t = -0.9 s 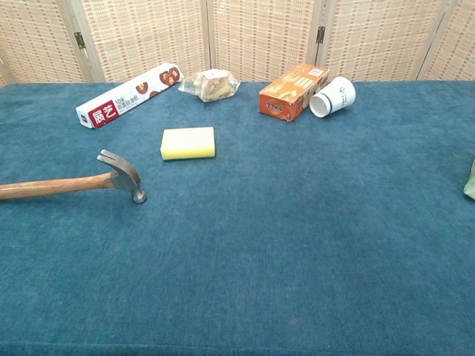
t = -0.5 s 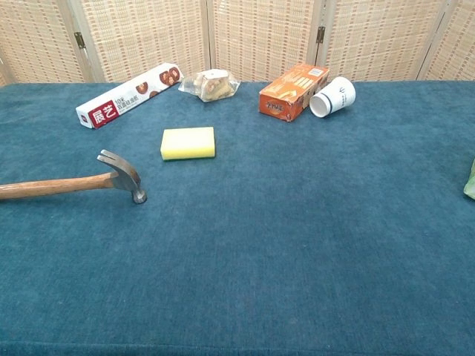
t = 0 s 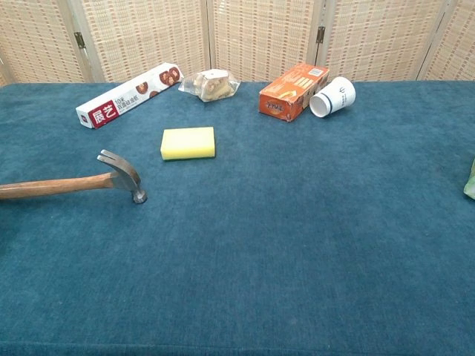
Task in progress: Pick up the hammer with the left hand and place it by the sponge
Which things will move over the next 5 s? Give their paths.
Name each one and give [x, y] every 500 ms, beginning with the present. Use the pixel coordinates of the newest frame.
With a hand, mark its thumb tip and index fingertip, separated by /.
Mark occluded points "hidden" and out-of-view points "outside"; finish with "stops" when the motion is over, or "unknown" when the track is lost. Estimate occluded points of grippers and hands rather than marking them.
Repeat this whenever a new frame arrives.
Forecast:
wooden-handled claw hammer: [73, 184] [73, 184] [73, 184] [73, 183] [73, 183] [72, 185] [70, 186] [68, 178] [82, 148] [95, 117] [103, 108]
left robot hand: outside [44, 198]/[79, 135] [71, 206]/[96, 164] [82, 201]/[101, 176] [84, 194]/[101, 177] [84, 192]/[98, 178] [80, 191]/[93, 179] [80, 185]/[91, 165] [94, 155]/[102, 133] [111, 125]/[119, 107] [128, 116]/[134, 100]

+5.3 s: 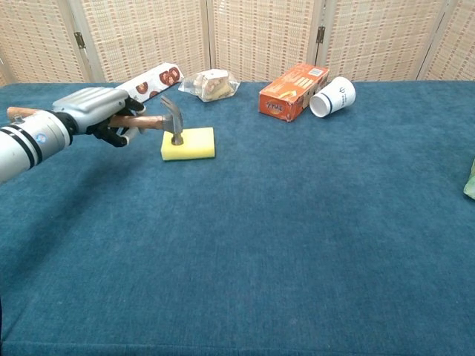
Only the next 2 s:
wooden-handled claw hammer: [104, 120] [103, 107] [105, 125] [102, 146] [101, 165]
left robot hand: [137, 130]/[142, 112] [139, 113]/[145, 93] [138, 131]/[143, 112] [124, 150]/[130, 123] [88, 162]/[106, 99]

